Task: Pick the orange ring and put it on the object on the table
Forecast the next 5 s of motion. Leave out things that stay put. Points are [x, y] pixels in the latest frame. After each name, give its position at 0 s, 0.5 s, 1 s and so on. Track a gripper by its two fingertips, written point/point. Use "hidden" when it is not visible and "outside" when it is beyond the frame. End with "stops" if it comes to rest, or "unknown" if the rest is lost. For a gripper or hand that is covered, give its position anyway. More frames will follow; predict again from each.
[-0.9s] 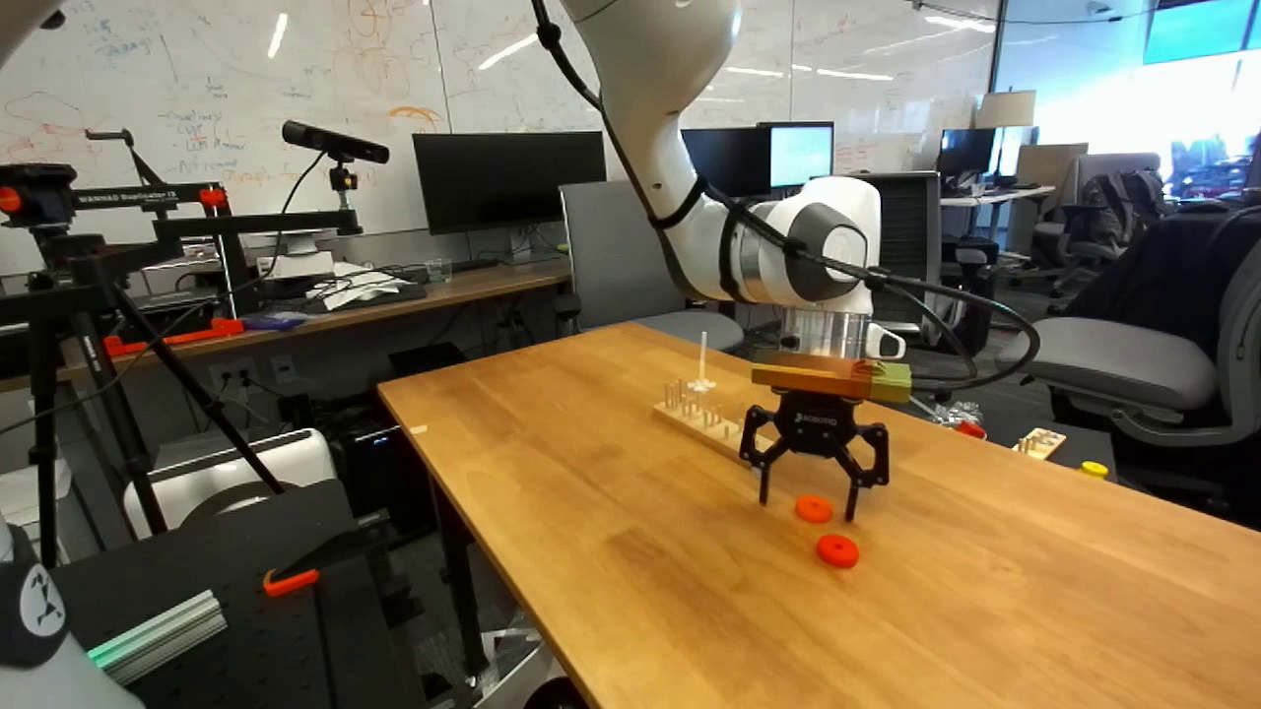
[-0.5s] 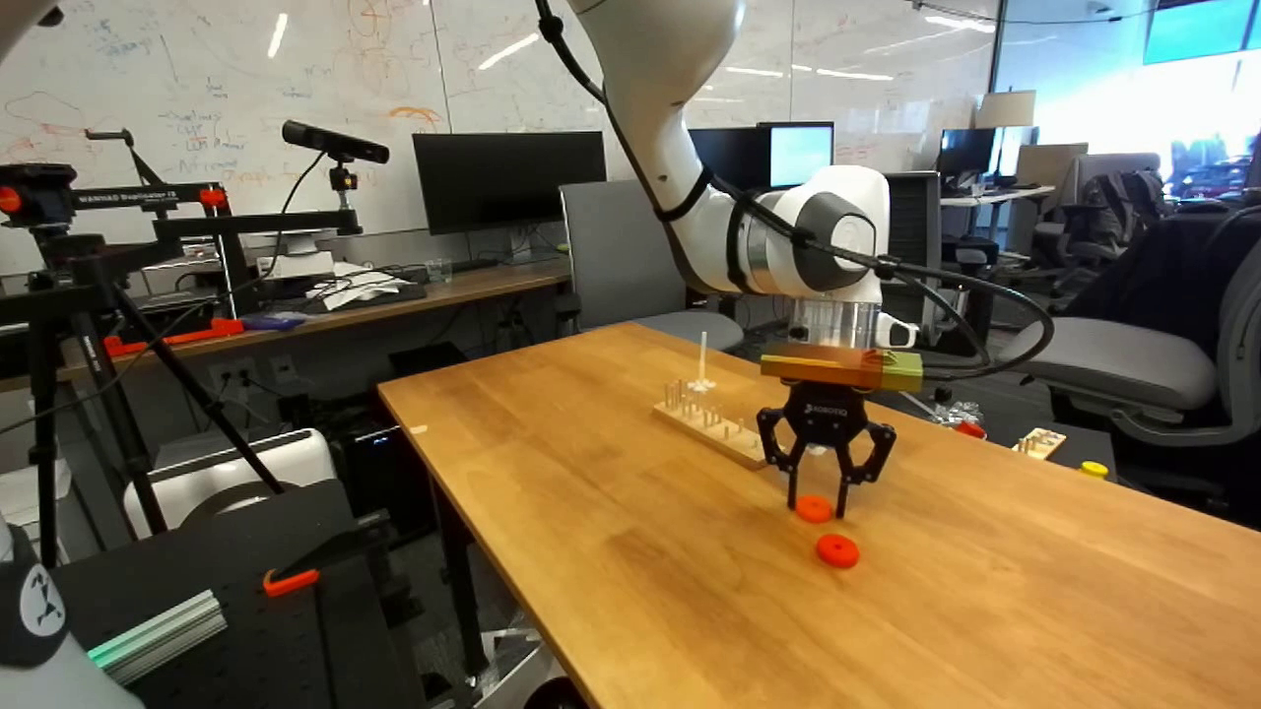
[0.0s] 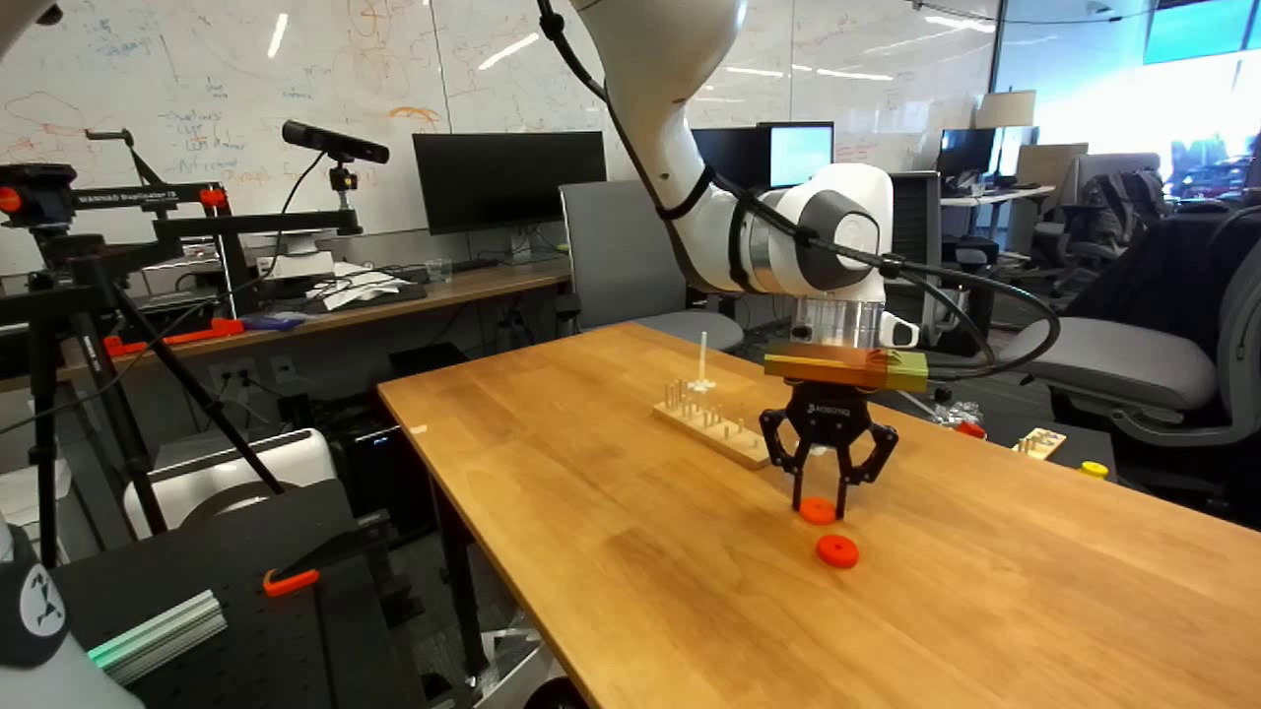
orange ring: [818, 510] [799, 512] [767, 490] [736, 466] [716, 425] [702, 388] [706, 379] [713, 385] [718, 398] [722, 411] [726, 420]
gripper: [837, 516]/[800, 509] [821, 517]/[784, 509] [795, 505]/[759, 499] [754, 470]/[720, 466] [732, 426]/[700, 424] [719, 388]/[689, 388] [726, 374]/[696, 373] [733, 389]/[704, 388] [739, 402]/[710, 400] [744, 414]/[715, 411] [743, 428]/[715, 425]

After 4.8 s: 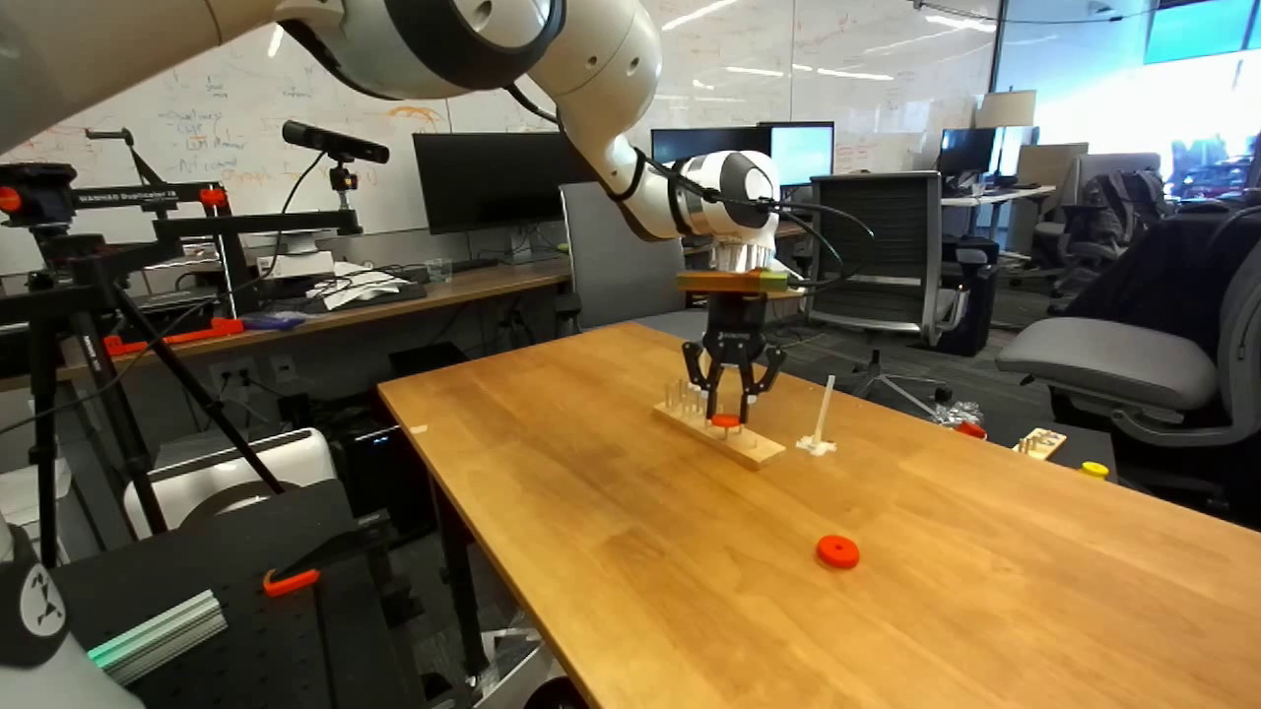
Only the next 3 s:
gripper: [744, 424]/[715, 420] [744, 426]/[716, 423] [744, 424]/[716, 421] [744, 426]/[716, 423] [746, 429]/[718, 426] [765, 424]/[711, 418] [815, 394]/[747, 390]

